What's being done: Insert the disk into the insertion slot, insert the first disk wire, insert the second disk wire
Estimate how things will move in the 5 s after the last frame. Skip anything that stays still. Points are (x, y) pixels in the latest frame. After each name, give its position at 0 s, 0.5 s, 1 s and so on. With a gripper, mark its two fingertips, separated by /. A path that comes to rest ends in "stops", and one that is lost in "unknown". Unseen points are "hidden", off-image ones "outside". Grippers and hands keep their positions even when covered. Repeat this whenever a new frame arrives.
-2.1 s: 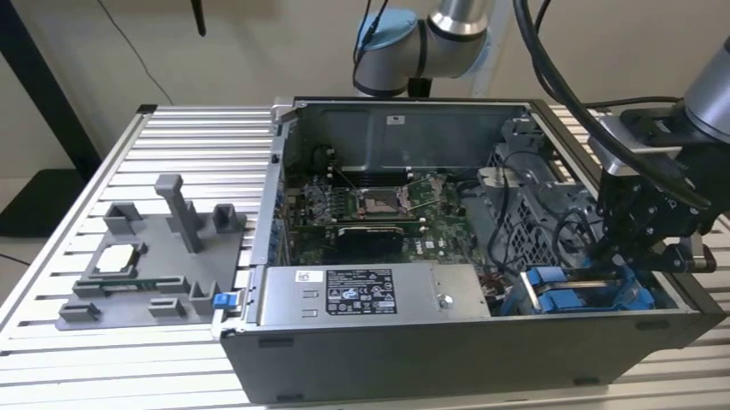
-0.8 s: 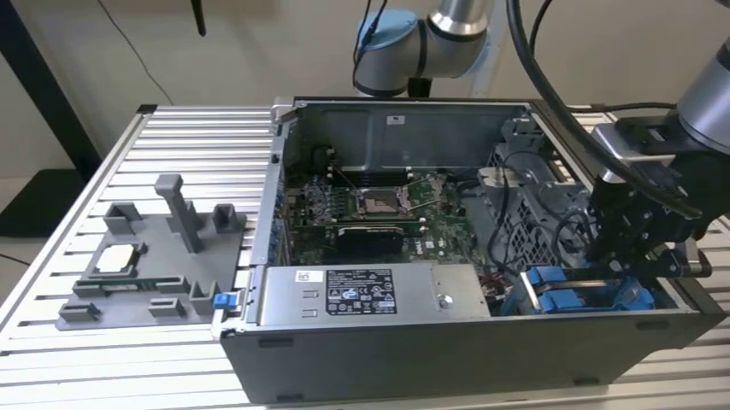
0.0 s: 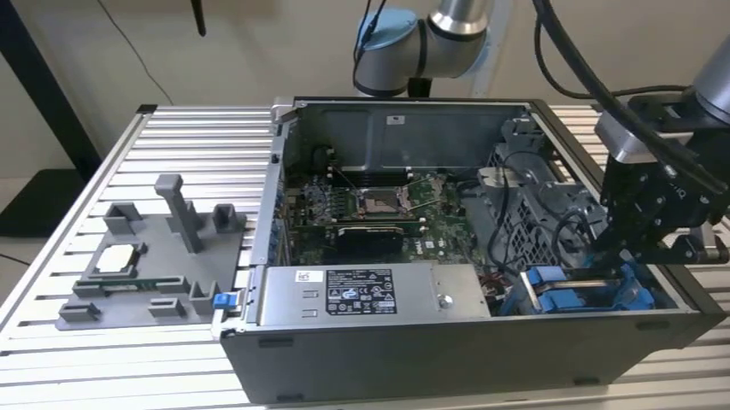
gripper: (595, 215)/(638, 286) (604, 202)/(650, 272) (610, 192)/(660, 263) (617, 187)/(668, 259) (630, 189)/(682, 260) (629, 195)/(681, 266) (631, 196)/(681, 267) (631, 197)/(679, 269) (628, 198)/(674, 269) (637, 239)/(637, 239) (632, 231)/(632, 231)

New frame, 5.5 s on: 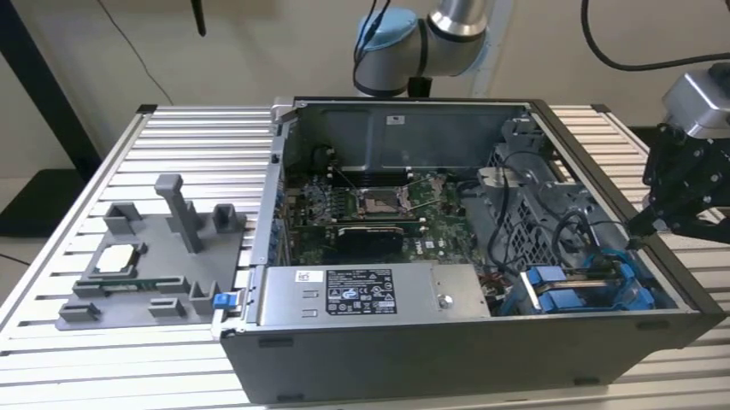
gripper: (635, 220)/(646, 239) (633, 199)/(676, 275) (633, 201)/(670, 277) (633, 203)/(664, 278) (632, 204)/(660, 279) (635, 245)/(635, 245) (635, 244)/(635, 244) (635, 243)/(635, 243) (637, 239)/(637, 239) (640, 204)/(669, 282) (641, 211)/(671, 291)

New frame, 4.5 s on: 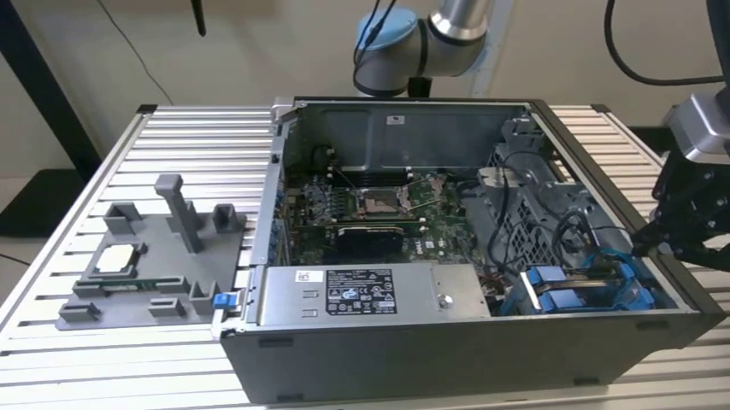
black disk power cable: (594, 230) (594, 231) (594, 231) (594, 230) (594, 230) (593, 229) (590, 226) (585, 222) (580, 219) (571, 217) (563, 216)
gripper: (640, 204)/(669, 282) (641, 211)/(671, 291) (639, 211)/(669, 290) (638, 207)/(666, 285) (641, 247)/(641, 247) (641, 246)/(641, 246) (640, 240)/(640, 240) (633, 232)/(633, 232) (624, 228)/(624, 228) (615, 224)/(615, 224) (598, 222)/(598, 222)

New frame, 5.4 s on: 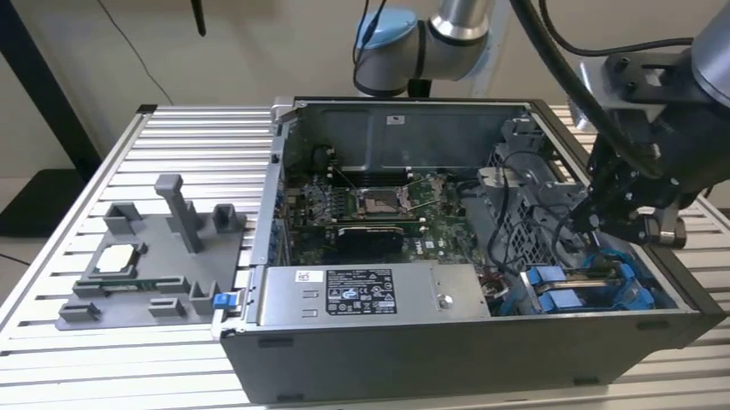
black disk power cable: (557, 214) (551, 214) (552, 217) (553, 221) (563, 223) (575, 227) (584, 228) (591, 229) stops
gripper: (581, 222)/(581, 222) (567, 226)/(567, 226) (562, 231)/(562, 231) (570, 233)/(570, 233) (587, 233)/(587, 233) (607, 234)/(607, 234) (622, 242)/(622, 242) (633, 202)/(664, 286) (640, 203)/(670, 286) (642, 206)/(666, 289) (643, 207)/(663, 288)

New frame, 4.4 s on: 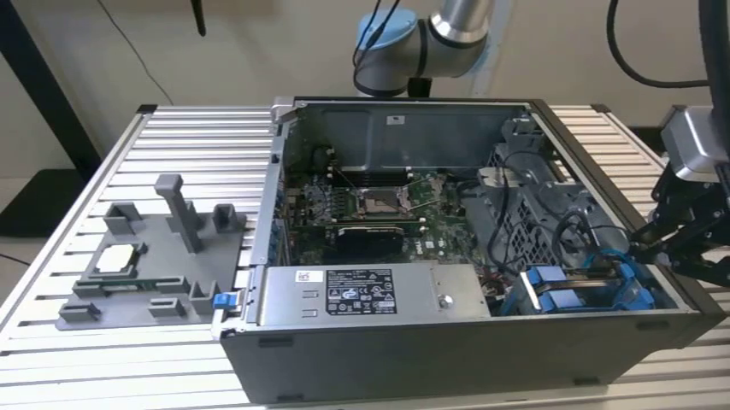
black disk power cable: (592, 229) (592, 229) (592, 228) (590, 226) (585, 221) (578, 215) (570, 209) (561, 207) (559, 211) (558, 214) (558, 217)
gripper: (641, 206)/(666, 288) (643, 207)/(664, 289) (643, 214)/(654, 274) (640, 242)/(640, 242) (636, 238)/(636, 238) (624, 230)/(624, 230) (613, 221)/(613, 221) (592, 222)/(592, 222) (586, 229)/(586, 229) (587, 241)/(587, 241) (583, 245)/(583, 245)

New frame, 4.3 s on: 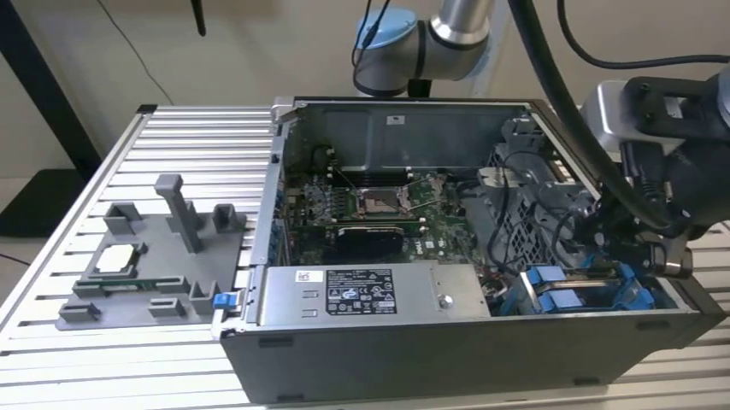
black disk power cable: (558, 213) (558, 216) (558, 219) (558, 221) (558, 223) (558, 224) (558, 225) stops
gripper: (587, 236)/(587, 236) (585, 244)/(585, 244) (581, 245)/(581, 245) (583, 252)/(583, 252) (583, 253)/(583, 253) (585, 254)/(585, 254) (586, 256)/(586, 256) (588, 258)/(588, 258) stops

